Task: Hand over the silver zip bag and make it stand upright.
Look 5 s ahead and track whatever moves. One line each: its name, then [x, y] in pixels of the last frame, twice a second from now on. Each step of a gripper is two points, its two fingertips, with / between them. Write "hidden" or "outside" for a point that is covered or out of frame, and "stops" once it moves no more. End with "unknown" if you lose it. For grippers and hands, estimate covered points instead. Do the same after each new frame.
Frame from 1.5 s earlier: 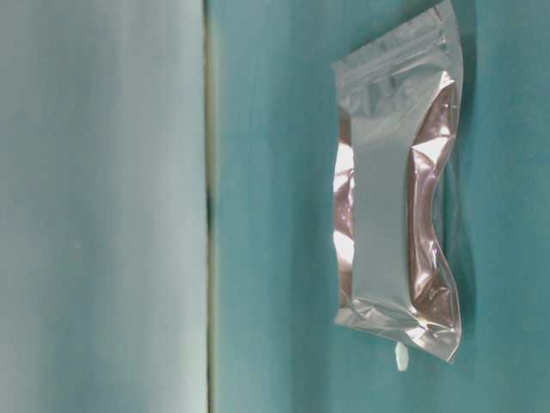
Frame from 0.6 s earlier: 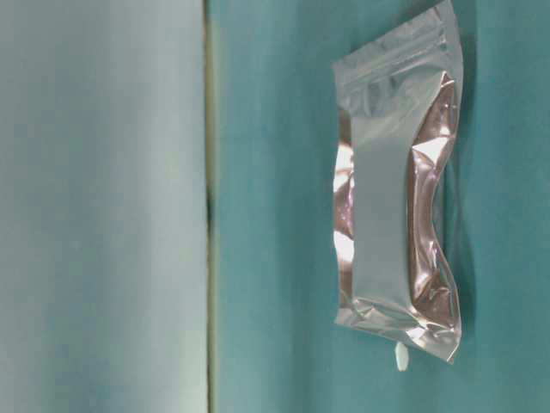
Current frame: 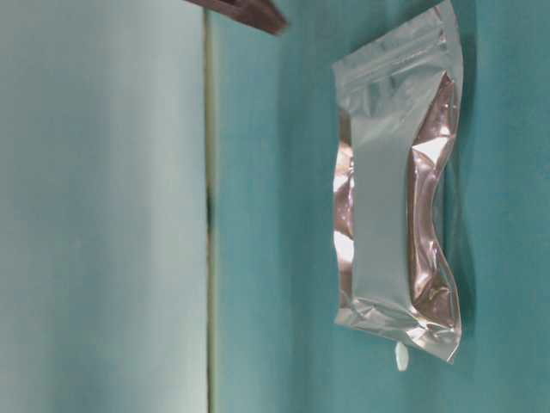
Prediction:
silver zip bag: [395, 194] [395, 194] [395, 194] [388, 197] [376, 201] [333, 188] [268, 161] [224, 142] [212, 151] [226, 188] [235, 194]
left gripper: [282, 30]/[287, 24] [316, 68]/[333, 38] [350, 105]/[378, 53] [358, 119]/[383, 73] [347, 118]/[359, 98] [285, 127]/[289, 119] [186, 143]/[185, 138] [126, 154]/[123, 151] [133, 162]/[130, 160] [148, 202]/[145, 201] [158, 210]/[155, 208]

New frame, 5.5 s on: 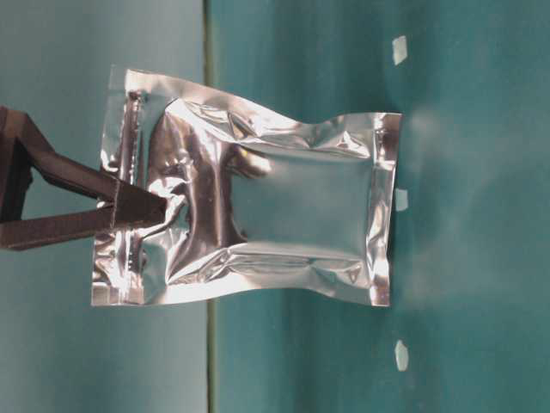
silver zip bag: [239, 196] [241, 196] [243, 194] [245, 194] [248, 191] [250, 188] [247, 183] [243, 178] stops
left gripper: [166, 211]/[163, 209] [170, 211]/[168, 209] [175, 207]/[172, 205] [178, 206]/[175, 204] [183, 204]/[180, 203] [187, 203]/[185, 201] [176, 204]/[172, 194] [161, 206]/[155, 186] [120, 154]/[117, 130] [62, 67]/[64, 43] outside
right gripper: outside [199, 390]/[186, 387] [289, 299]/[260, 294] [341, 243]/[304, 248] [352, 219]/[328, 224] [364, 195]/[351, 201] [364, 189]/[355, 195] stops

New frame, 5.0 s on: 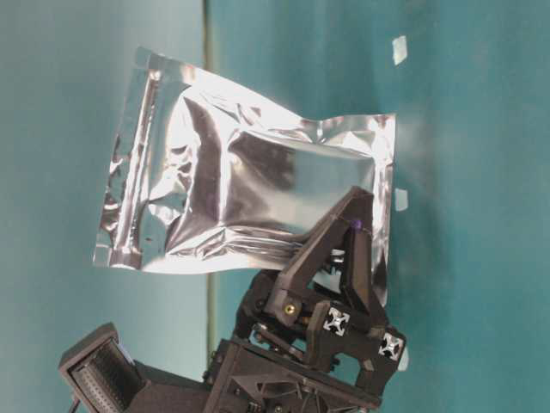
silver zip bag: [240, 177] [239, 176] [239, 176] [238, 175] [241, 179] [245, 184] stops
right gripper: [364, 189]/[358, 194] [364, 188]/[358, 194] [365, 188]/[359, 193] [365, 188]/[359, 193] [369, 191]/[363, 196] [374, 196]/[368, 201] stops

